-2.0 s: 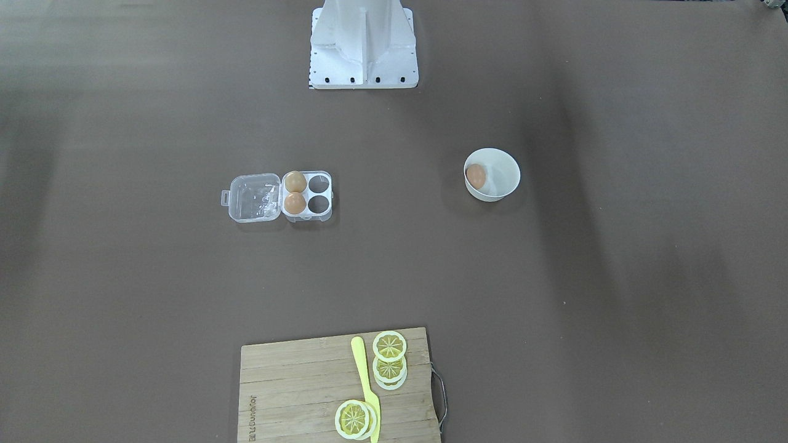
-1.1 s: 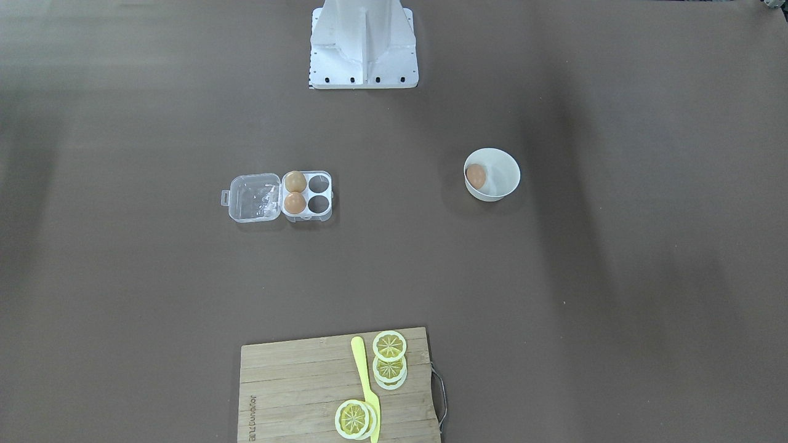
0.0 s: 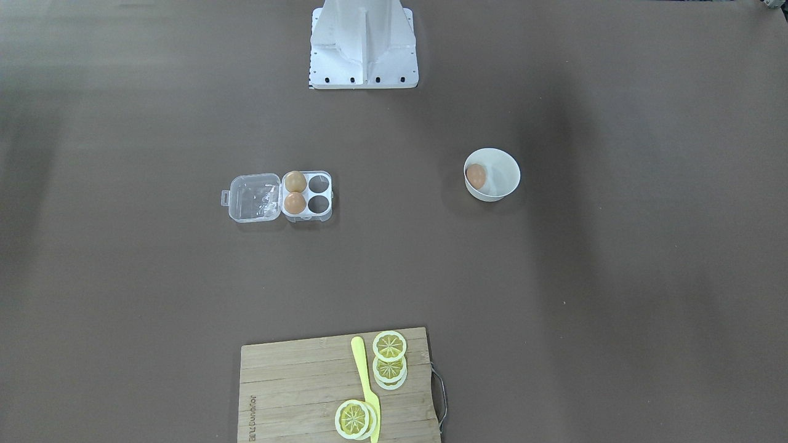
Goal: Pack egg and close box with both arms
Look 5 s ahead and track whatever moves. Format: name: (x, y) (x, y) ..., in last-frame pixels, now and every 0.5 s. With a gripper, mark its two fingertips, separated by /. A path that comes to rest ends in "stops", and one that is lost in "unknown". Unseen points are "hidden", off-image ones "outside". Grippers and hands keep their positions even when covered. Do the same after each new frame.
robot's left gripper: outside outside outside outside/(786, 187) (757, 217)/(707, 193) (657, 222)/(613, 201) (561, 207)/(520, 199) (515, 182)/(476, 180) (497, 174)/(467, 172) stops
robot's right gripper: outside outside outside outside outside (10, 203)/outside (45, 201)/outside stops

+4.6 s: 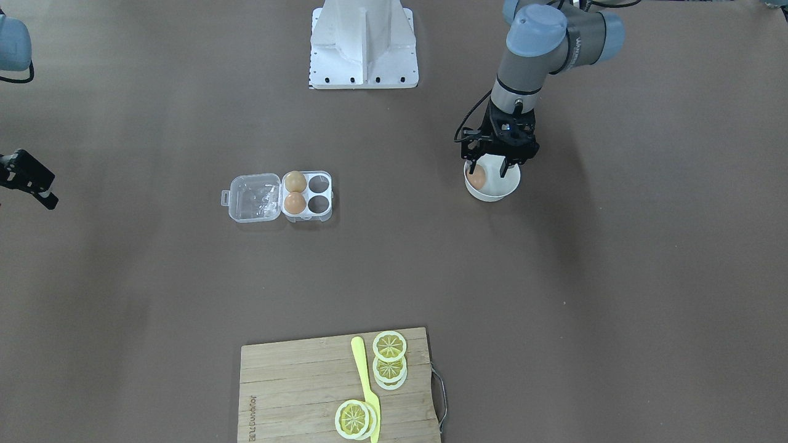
brown egg: (475, 176) (476, 177) (476, 177) (479, 177) (481, 177) (481, 177) (482, 176) (484, 174) (478, 167) (453, 161) (416, 166)
robot's left gripper: (499, 175)/(472, 172) (498, 174)/(469, 171) (498, 179)/(470, 175) (498, 180)/(469, 177) (499, 181)/(470, 178) (498, 181)/(469, 178) (494, 183)/(470, 180) (491, 182)/(471, 179) (490, 172)/(470, 169) (467, 166)/(446, 161) (426, 169)/(404, 164)

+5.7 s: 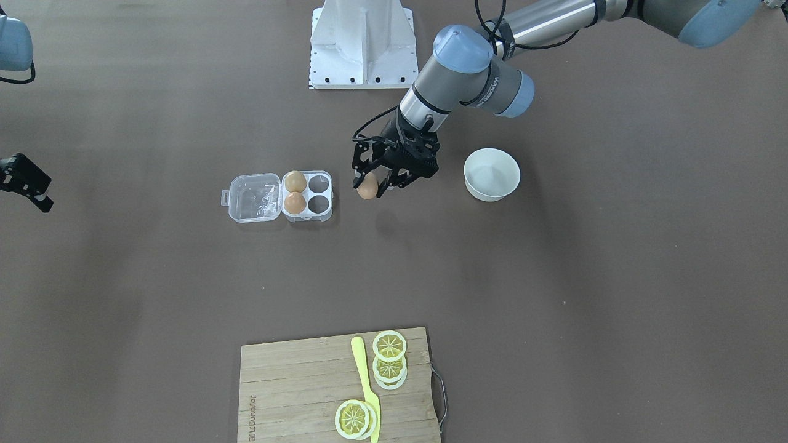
brown egg: (367, 186) (335, 168) (329, 169) (325, 173) (321, 176) (318, 175) stops
robot's left gripper: (375, 194)/(355, 185) (342, 176)/(323, 165) (319, 169)/(302, 152) (325, 185)/(308, 168) (326, 185)/(310, 169) (325, 185)/(309, 170) (321, 185)/(304, 170) stops

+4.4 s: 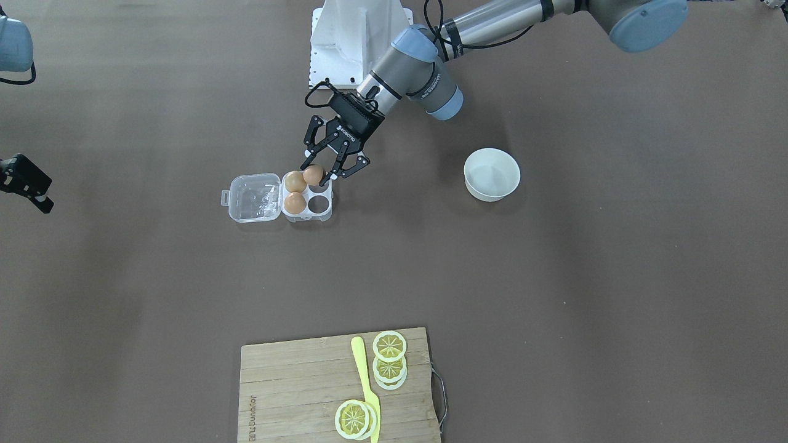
robot's left gripper: (319, 184)/(303, 169) (318, 183)/(301, 168) (318, 183)/(301, 168) (319, 183)/(299, 166) (314, 182)/(296, 165) (312, 191)/(311, 190) (337, 210)/(337, 210) (348, 203)/(348, 203) (345, 194)/(345, 194) stops
robot's right gripper: (43, 207)/outside (43, 207)/outside (43, 207)/outside (44, 207)/outside (43, 207)/outside (47, 206)/outside (59, 204)/(5, 209) (64, 201)/(10, 207) (102, 191)/(53, 197) (142, 181)/(98, 187) (155, 177)/(112, 184)

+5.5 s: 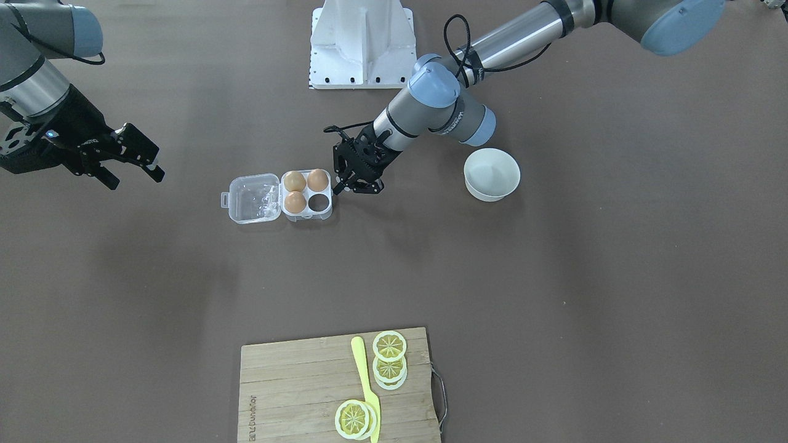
robot's right gripper: (158, 178)/(116, 185) (162, 178)/(120, 185) (167, 178)/(124, 185) (179, 178)/(139, 183) (211, 176)/(177, 178) (220, 182)/(190, 187) (219, 188)/(204, 192) (215, 195)/(203, 199) (221, 193)/(210, 197) (226, 192)/(216, 196) (222, 193)/(221, 193)

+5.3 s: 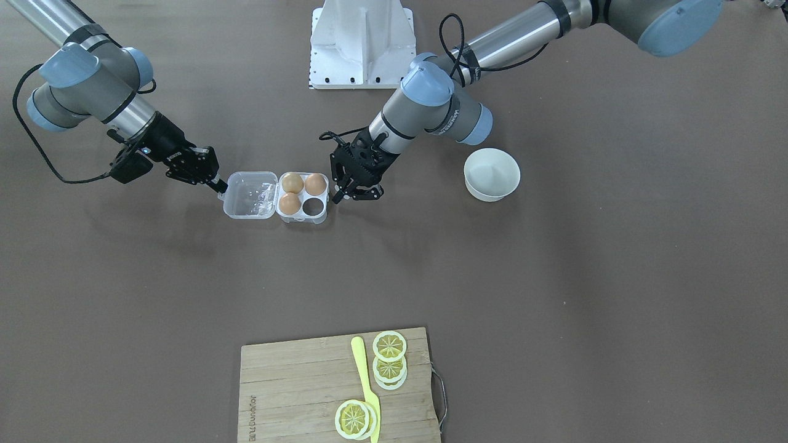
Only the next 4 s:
robot's right gripper: (223, 191)/(223, 191) (226, 183)/(225, 184) (224, 176)/(223, 177) (228, 170)/(227, 170) (239, 166)/(237, 167) (252, 166)/(248, 168) (259, 167)/(255, 169) (266, 167)/(262, 169) (273, 166)/(269, 168)

